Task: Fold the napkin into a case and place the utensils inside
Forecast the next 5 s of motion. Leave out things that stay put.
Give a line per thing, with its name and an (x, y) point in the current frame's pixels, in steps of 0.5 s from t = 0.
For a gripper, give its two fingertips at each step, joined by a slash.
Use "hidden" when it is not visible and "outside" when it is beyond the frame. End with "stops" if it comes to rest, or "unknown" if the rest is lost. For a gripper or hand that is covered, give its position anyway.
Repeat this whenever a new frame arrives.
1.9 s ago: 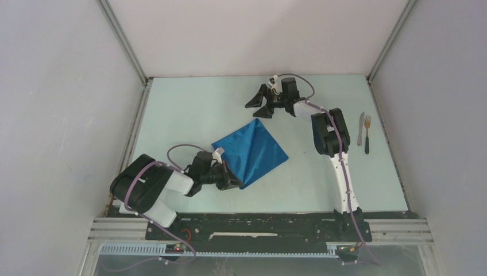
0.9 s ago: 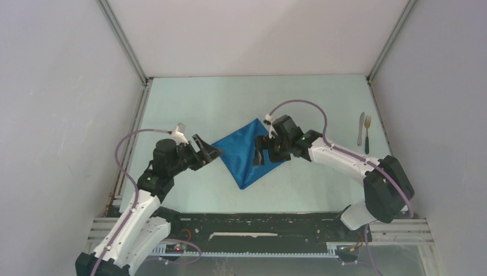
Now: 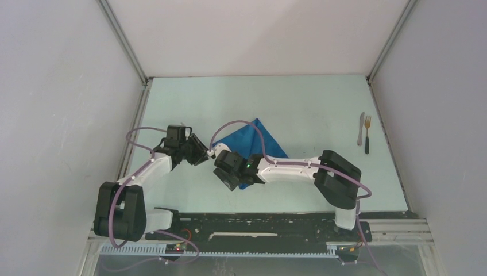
robot's left gripper: (208, 157)/(212, 153) (209, 157)/(214, 153) (210, 157)/(214, 153) (209, 157)/(213, 153) (208, 157)/(212, 153) (209, 156)/(212, 152) (208, 157)/(212, 153) (211, 163)/(219, 154) (215, 160)/(221, 150) (217, 155)/(220, 149) (217, 150)/(218, 147)
robot's right gripper: (230, 182)/(241, 171) (238, 185)/(246, 175) (241, 185)/(249, 175) (236, 183)/(239, 178) (236, 184)/(240, 179) (239, 184)/(243, 179) (242, 181)/(242, 181) (241, 178)/(241, 178) (238, 176)/(238, 176) stops

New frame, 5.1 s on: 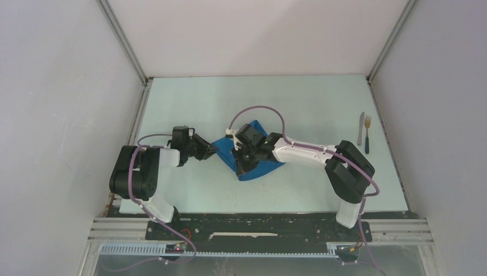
blue cloth napkin: (249, 151) (201, 164) (174, 169) (186, 168) (199, 168) (199, 168) (199, 169) (200, 169) (201, 169) (208, 168) (236, 164)
robot's left gripper: (216, 150)/(217, 148) (192, 143)/(192, 143) (169, 136)/(169, 136) (214, 144)/(214, 144) (207, 126)/(219, 119) (191, 162)/(205, 156) (191, 164)/(205, 158) (194, 163)/(208, 158) (194, 163)/(208, 158) (195, 162)/(209, 157) (202, 149)/(216, 142)
robot's right gripper: (238, 174)/(238, 174) (211, 185)/(211, 185) (180, 183)/(180, 183) (224, 183)/(224, 183) (232, 184)/(244, 182) (226, 185)/(238, 181) (233, 184)/(237, 182) (232, 187)/(242, 184) (231, 182)/(236, 182) (240, 181)/(240, 181) (273, 164)/(273, 164)

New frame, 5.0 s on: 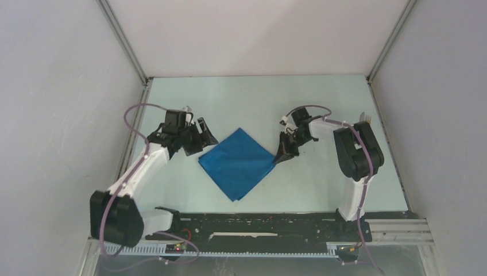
blue cloth napkin: (237, 164) (242, 160) (248, 156) (253, 152) stops
robot's left gripper: (202, 149)/(216, 142) (212, 141)/(225, 135) (218, 159)/(228, 155) (215, 160)/(223, 158) (217, 163)/(220, 162) (215, 162)/(217, 162) (214, 161)/(216, 161) (212, 160)/(213, 159) (212, 160)/(213, 159) (211, 160)/(213, 159) (206, 153)/(215, 149)
robot's right gripper: (274, 163)/(274, 163) (285, 141)/(285, 141) (289, 139)/(298, 140) (282, 156)/(294, 156) (271, 170)/(283, 168) (263, 179)/(273, 173) (256, 183)/(260, 174) (255, 186)/(259, 176) (254, 189)/(258, 178) (253, 181)/(253, 181) (257, 178)/(257, 178)

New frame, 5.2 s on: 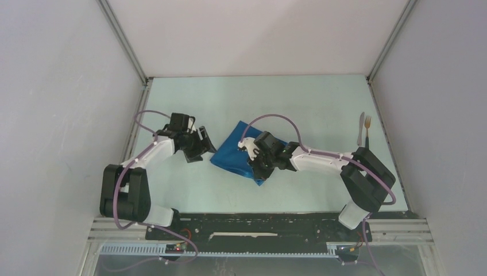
robot's left gripper: (203, 158)/(216, 151) (204, 169)/(217, 160) (205, 171)/(218, 163) (206, 170)/(218, 162) (208, 174)/(220, 164) (216, 169)/(225, 158) (217, 165)/(221, 159) (216, 163)/(219, 160) (211, 162)/(211, 162) (210, 155)/(210, 155) (214, 153)/(214, 153)
robot's right gripper: (255, 177)/(255, 177) (252, 189)/(258, 178) (253, 188)/(259, 178) (254, 182)/(254, 182) (256, 181)/(256, 181) (255, 178)/(255, 178) (255, 176)/(255, 176) (255, 176)/(255, 176) (250, 182)/(250, 182) (246, 180)/(246, 180) (251, 178)/(251, 178)

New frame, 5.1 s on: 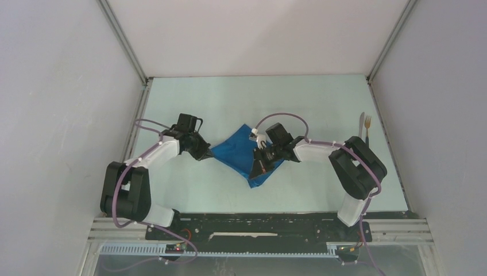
robot's left gripper: (212, 154)/(212, 154) (200, 163)/(200, 163) (209, 153)/(209, 153) (219, 148)/(219, 148) (222, 148)/(222, 148) (222, 148)/(222, 148) (223, 146)/(223, 146) (221, 144)/(221, 144) (221, 144)/(221, 144) (222, 143)/(222, 143) (216, 137)/(231, 126)
robot's right gripper: (249, 179)/(249, 179) (237, 189)/(237, 189) (245, 181)/(245, 181) (249, 181)/(249, 181) (253, 179)/(253, 179) (254, 177)/(254, 177) (256, 173)/(256, 173) (259, 168)/(266, 164) (258, 173)/(264, 169) (260, 170)/(260, 170) (261, 171)/(261, 171)

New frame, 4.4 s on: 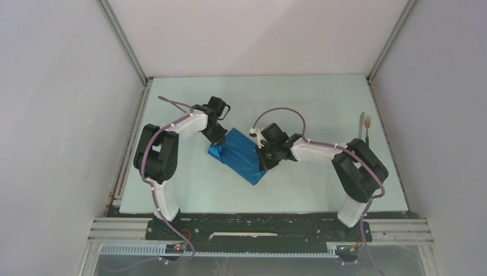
robot's left gripper: (222, 143)/(222, 143) (216, 141)/(231, 130) (216, 149)/(216, 149) (220, 147)/(220, 147) (221, 147)/(221, 147) (221, 147)/(221, 147) (221, 148)/(221, 148) (221, 148)/(221, 148) (222, 148)/(222, 148) (221, 145)/(224, 141) (226, 138)/(226, 138)
robot's right gripper: (260, 170)/(260, 170) (261, 171)/(261, 171) (260, 171)/(260, 171) (260, 171)/(260, 171) (251, 167)/(263, 162) (216, 165)/(225, 163) (221, 170)/(228, 170) (234, 179)/(240, 179) (241, 182)/(248, 182) (246, 180)/(254, 177) (223, 167)/(231, 167)

